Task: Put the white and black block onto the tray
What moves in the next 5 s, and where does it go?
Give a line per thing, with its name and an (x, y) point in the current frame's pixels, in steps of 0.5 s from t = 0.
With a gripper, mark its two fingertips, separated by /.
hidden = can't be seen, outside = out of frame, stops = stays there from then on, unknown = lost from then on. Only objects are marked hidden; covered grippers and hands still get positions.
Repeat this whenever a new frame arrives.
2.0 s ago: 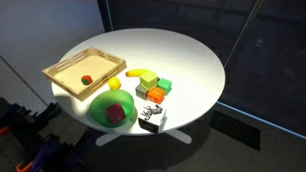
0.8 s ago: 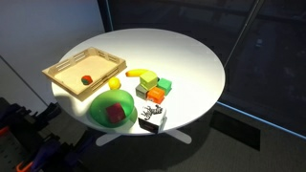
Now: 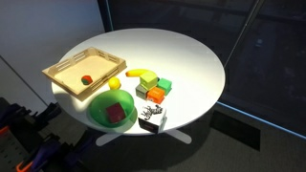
gripper: outside outside outside (107, 26)/(88, 14) (127, 55)/(108, 39) (149, 61)/(129, 45) (148, 62)/(128, 46) (148, 67)/(129, 50) (155, 82)/(136, 66) (162, 94)/(143, 79) (168, 103)/(148, 90)

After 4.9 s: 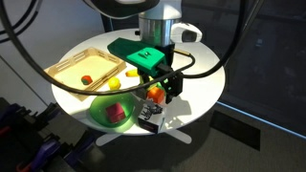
white and black zebra block: (153, 117) (153, 117) (153, 117) (153, 117) (153, 117) (152, 118) (151, 121) (151, 113) (149, 103) (144, 88) (137, 72)
gripper: (167, 102)/(148, 89) (169, 106)/(148, 95) (169, 107)/(147, 97) (168, 110)/(146, 101) (166, 113)/(145, 104) (163, 117)/(145, 109) (156, 118)/(148, 114) (154, 110)/(150, 108) (153, 98)/(150, 96) (149, 82)/(145, 80) (141, 63)/(138, 62)

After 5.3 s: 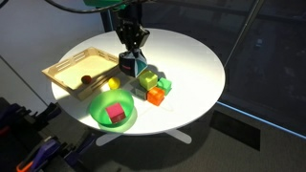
white and black zebra block: (132, 64) (126, 63) (126, 63) (125, 59) (121, 48) (110, 45) (101, 43) (98, 46) (100, 55) (99, 56) (97, 58)
gripper: (135, 58)/(132, 57) (128, 58)/(125, 57) (128, 58)/(125, 57) (128, 56)/(125, 55) (123, 43)/(120, 43) (111, 41)/(108, 40) (102, 38)/(99, 38) (100, 42)/(97, 41) (101, 51)/(98, 51) (99, 53)/(97, 52) (97, 54)/(95, 53)

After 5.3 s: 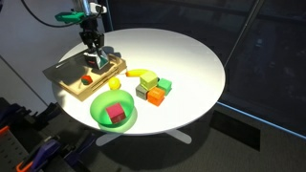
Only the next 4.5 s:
white and black zebra block: (96, 59) (100, 64) stops
gripper: (100, 55)/(93, 54) (102, 52)/(90, 49) (102, 46)/(90, 44) (98, 37)/(85, 36) (94, 25)/(80, 23) (88, 9)/(74, 6) outside outside outside outside

